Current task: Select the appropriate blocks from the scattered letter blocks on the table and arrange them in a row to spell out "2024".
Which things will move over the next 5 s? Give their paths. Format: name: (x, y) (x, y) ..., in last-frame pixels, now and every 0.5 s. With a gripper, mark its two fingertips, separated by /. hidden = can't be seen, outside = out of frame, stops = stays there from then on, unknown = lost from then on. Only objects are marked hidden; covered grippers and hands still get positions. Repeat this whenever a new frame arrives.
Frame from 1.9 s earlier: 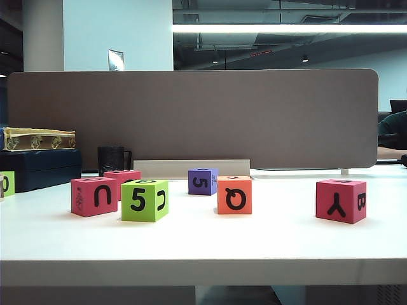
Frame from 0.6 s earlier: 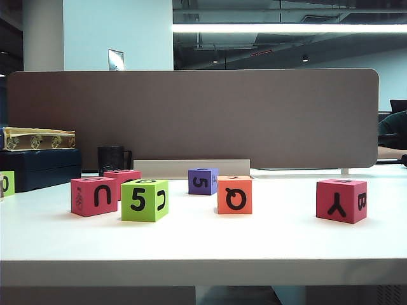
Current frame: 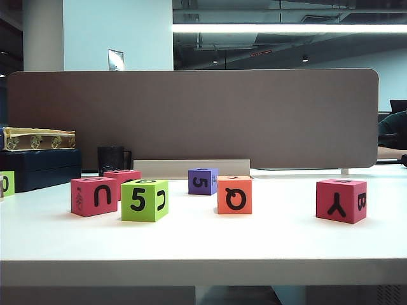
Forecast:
robot's left gripper: outside outside outside outside outside outside (44, 84)/(46, 83) (81, 101)/(82, 101) (88, 109)/(89, 109) (89, 130)/(90, 130) (73, 161)/(105, 153)
robot's right gripper: outside outside (352, 4)/(352, 4) (326, 2)/(326, 2) (327, 4)/(328, 5) (327, 5)/(328, 5) (330, 9)/(330, 9) (332, 13)/(333, 14) (331, 14)/(331, 14) (299, 9)/(299, 9) (279, 33)/(280, 34)

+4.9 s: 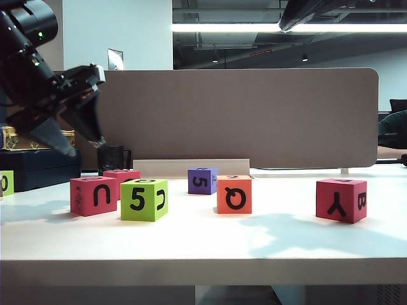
pink block with letter U: (94, 196) (94, 196) (94, 196) (95, 196) (98, 196) (122, 186) (143, 171) (156, 167) (149, 174) (149, 172) (151, 170)
robot's left gripper: (79, 154)/(100, 148) (76, 164)/(107, 163) (78, 179)/(108, 179) (81, 184)/(105, 185) (87, 196)/(107, 198) (111, 186)/(132, 187) (128, 172)/(151, 170) (143, 171)/(168, 166) (137, 178)/(163, 174) (137, 172)/(163, 168) (140, 170)/(165, 167)
robot's right gripper: (280, 31)/(281, 31) (277, 36)/(277, 37) (277, 37)/(277, 37) (277, 37)/(278, 37) (278, 38)/(278, 38) (278, 38)/(279, 39) (278, 38)/(279, 39) (278, 38)/(279, 39) (280, 40)/(280, 41) (282, 43)/(282, 43) (284, 45)/(284, 45)

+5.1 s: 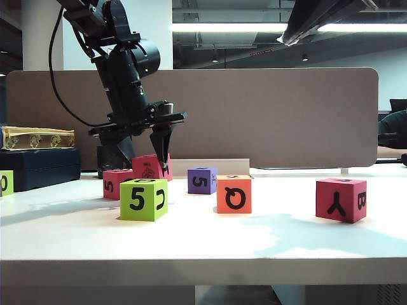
pink block with letter U: (152, 170) (150, 184) (151, 189) stops
orange block with letter Q: (234, 194) (234, 194) (234, 194) (234, 194) (234, 194) (234, 194) (228, 190) (237, 194) (239, 195) (243, 196) (244, 196)
robot's left gripper: (140, 172)/(165, 170) (138, 186)/(164, 183) (134, 189)/(172, 184) (148, 145)/(188, 138) (191, 146)/(235, 136) (214, 171)/(262, 159) (207, 178)/(256, 170) (221, 174)/(271, 164) (213, 171)/(263, 162) (227, 185)/(264, 180) (225, 184)/(264, 179)
robot's right gripper: (284, 45)/(284, 45) (284, 45)/(284, 45) (284, 45)/(284, 45) (284, 45)/(284, 45) (290, 46)/(290, 46) (318, 46)/(318, 46) (323, 50)/(323, 50) stops

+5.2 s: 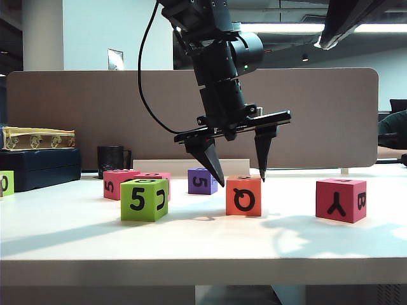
orange block with letter Q: (244, 196) (242, 196) (222, 193) (201, 189) (199, 187) (194, 187) stops
robot's left gripper: (224, 186)/(263, 181) (229, 196)/(261, 194) (206, 191)/(236, 192) (191, 187)/(219, 187) (189, 186)/(224, 186) (185, 171)/(228, 170) (148, 148)/(185, 153) (106, 153)/(140, 159) (107, 153)/(137, 160) (106, 173)/(135, 177) (110, 178)/(133, 181)
robot's right gripper: (322, 49)/(322, 49) (322, 49)/(322, 49) (322, 49)/(322, 49) (322, 49)/(322, 49) (322, 49)/(323, 50) (322, 50)/(323, 50) (323, 50)/(323, 50) (323, 50)/(323, 50) (328, 53)/(328, 53) stops

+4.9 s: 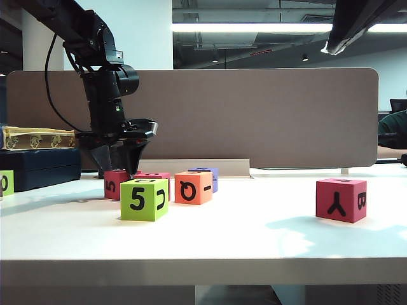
pink block with letter U: (151, 189) (151, 189) (153, 189) (156, 190) (158, 190) stops
pink block with number 5: (123, 185) (117, 186) (120, 187) (129, 187) stops
robot's left gripper: (110, 178)/(133, 181) (110, 179)/(128, 182) (108, 183)/(128, 182) (119, 184)/(141, 181) (119, 184)/(142, 181) (109, 184)/(145, 182) (111, 176)/(146, 174) (123, 154)/(157, 147) (151, 97)/(159, 94) (172, 90)/(173, 90) (177, 11)/(178, 10)
robot's right gripper: (330, 55)/(330, 55) (330, 54)/(330, 55) (328, 53)/(328, 54) (327, 53)/(328, 53) (326, 52)/(326, 52) (326, 52)/(326, 52) (325, 52)/(326, 52) (317, 74)/(318, 74) (317, 94)/(317, 94) (346, 102)/(346, 102) (364, 123)/(364, 123)

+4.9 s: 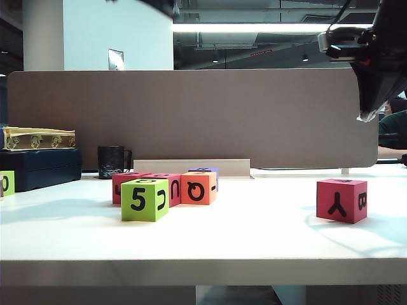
pink block with letter Y: (342, 201) (342, 201) (342, 201) (340, 200) (336, 199) (331, 196) (328, 196) stops
robot's left gripper: (178, 27)/(179, 26) outside outside outside outside outside outside outside outside stops
robot's right gripper: (364, 120)/(365, 120) (359, 141)/(367, 140) (357, 154)/(377, 153) (366, 184)/(374, 183) (364, 205)/(365, 205) (354, 195)/(355, 194) (344, 186)/(345, 186) (335, 171)/(364, 165) (315, 168)/(355, 169) (304, 169)/(345, 174) (303, 192)/(344, 196)

